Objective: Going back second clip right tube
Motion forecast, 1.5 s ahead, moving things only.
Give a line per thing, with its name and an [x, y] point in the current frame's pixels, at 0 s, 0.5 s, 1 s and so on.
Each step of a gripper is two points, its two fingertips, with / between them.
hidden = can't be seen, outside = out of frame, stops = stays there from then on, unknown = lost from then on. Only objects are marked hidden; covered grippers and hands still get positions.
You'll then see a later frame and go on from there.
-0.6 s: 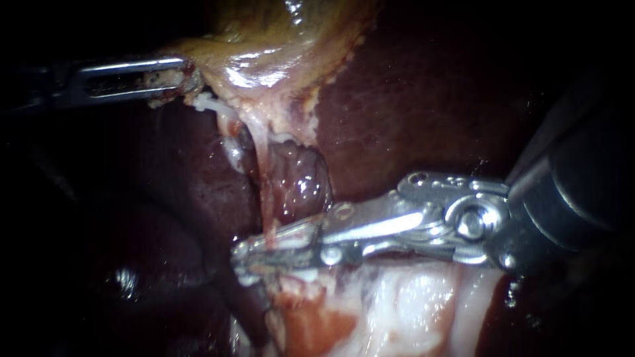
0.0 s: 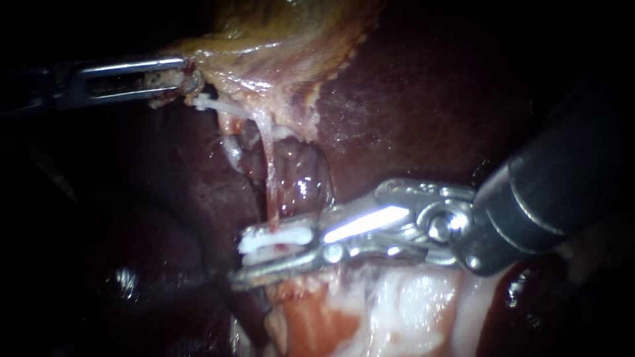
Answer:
white surgical clip: [276, 239] [281, 233] [287, 227] [297, 233]
yellow-green gallbladder: [281, 52] [283, 52] [285, 53] [294, 59]
thin pink tissue tube: [271, 181] [275, 179] [279, 177] [295, 186]
left gripper: [193, 68]/[195, 88] [194, 70]/[196, 90] [195, 72]/[197, 92] [220, 87]/[222, 106]
right gripper: [245, 233]/[231, 282] [298, 209]/[290, 265] [351, 185]/[348, 248] [377, 175]/[374, 236]

